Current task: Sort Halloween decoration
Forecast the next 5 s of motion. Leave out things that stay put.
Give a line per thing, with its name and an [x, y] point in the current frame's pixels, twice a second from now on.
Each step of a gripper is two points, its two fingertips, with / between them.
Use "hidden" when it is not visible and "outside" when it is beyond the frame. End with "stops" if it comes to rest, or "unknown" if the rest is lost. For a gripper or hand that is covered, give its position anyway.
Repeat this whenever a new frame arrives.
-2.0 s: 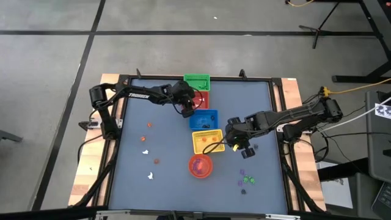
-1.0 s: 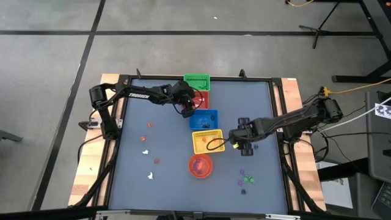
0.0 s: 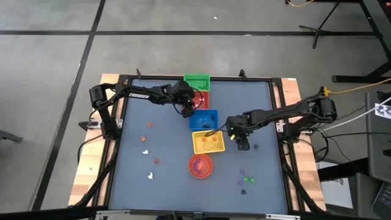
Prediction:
robot's left gripper: [193, 98]/[195, 103] [193, 98]/[195, 103] [193, 98]/[195, 103] [193, 98]/[195, 103] [193, 98]/[195, 103] [194, 97]/[195, 102] [195, 93]/[196, 98] [195, 94]/[197, 99] [191, 95]/[192, 100] [186, 103]/[186, 109] [186, 105]/[187, 111]
robot's right gripper: [237, 142]/[236, 134] [237, 141]/[237, 135] [238, 139]/[237, 136] [238, 140]/[237, 137] [234, 144]/[234, 141] [226, 145]/[225, 142] [212, 149]/[211, 146] [210, 142]/[209, 138] [210, 143]/[207, 135] [211, 145]/[208, 139] [217, 146]/[213, 140]

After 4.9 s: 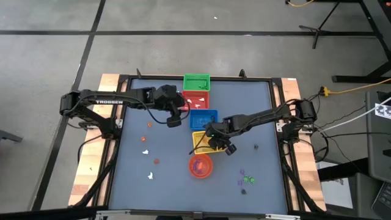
robot's left gripper: [186, 105]/[187, 111] [185, 105]/[186, 111] [185, 105]/[186, 111] [185, 105]/[186, 111] [185, 105]/[186, 111] [185, 105]/[186, 112] [184, 105]/[185, 111] [181, 105]/[182, 111] [177, 114]/[177, 120] [177, 128]/[176, 134] [167, 147]/[166, 153]
robot's right gripper: [217, 145]/[213, 140] [219, 146]/[214, 142] [217, 144]/[212, 140] [219, 143]/[214, 139] [219, 143]/[215, 140] [218, 142]/[217, 141] [216, 140]/[216, 140] [209, 139]/[209, 139] [200, 155]/[200, 155] [200, 168]/[200, 168] [197, 169]/[195, 167]

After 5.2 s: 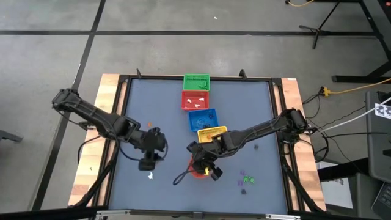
robot's left gripper: [164, 153]/[163, 159] [162, 161]/[160, 168] [159, 161]/[157, 167] [156, 159]/[155, 165] [158, 160]/[157, 166] [156, 159]/[155, 165] [156, 161]/[156, 165] [157, 161]/[156, 165] [158, 161]/[157, 165] [159, 162]/[158, 166] [166, 163]/[166, 166]
robot's right gripper: [197, 171]/[193, 166] [197, 171]/[193, 165] [200, 173]/[197, 166] [208, 180]/[205, 173] [210, 183]/[206, 176] [210, 183]/[206, 176] [210, 183]/[206, 176] [210, 183]/[206, 176] [210, 183]/[206, 176] [210, 182]/[206, 176] [210, 178]/[207, 171]

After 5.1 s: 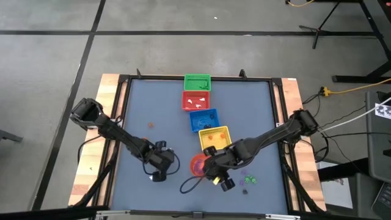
robot's left gripper: [169, 162]/[168, 166] [180, 158]/[180, 162] [201, 146]/[201, 150] [206, 138]/[207, 141] stops
robot's right gripper: [211, 178]/[208, 171] [217, 172]/[214, 165] [226, 169]/[223, 161] [229, 171]/[227, 163] [230, 172]/[227, 165] [237, 183]/[234, 175] [247, 179]/[243, 172] [246, 177]/[242, 171] stops

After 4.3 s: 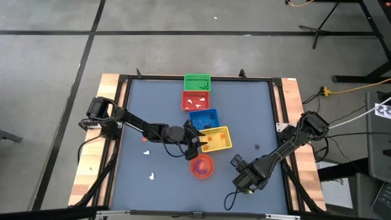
robot's right gripper: [247, 175]/[242, 170] [246, 177]/[240, 172] [245, 176]/[240, 171] [245, 175]/[240, 170] [245, 174]/[242, 172] [244, 173]/[243, 172] [244, 173]/[243, 173] [238, 175]/[238, 175] [224, 172]/[224, 172] [205, 174]/[205, 174] [203, 172]/[203, 172]

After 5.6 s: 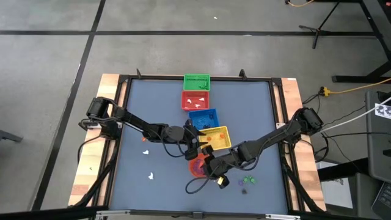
robot's left gripper: [207, 135]/[208, 142] [198, 128]/[199, 136] [174, 117]/[177, 123] [157, 118]/[161, 124] [152, 120]/[156, 125] [149, 124]/[153, 128] stops
robot's right gripper: [203, 173]/[201, 167] [204, 173]/[201, 167] [212, 168]/[209, 162] [223, 161]/[220, 155] stops

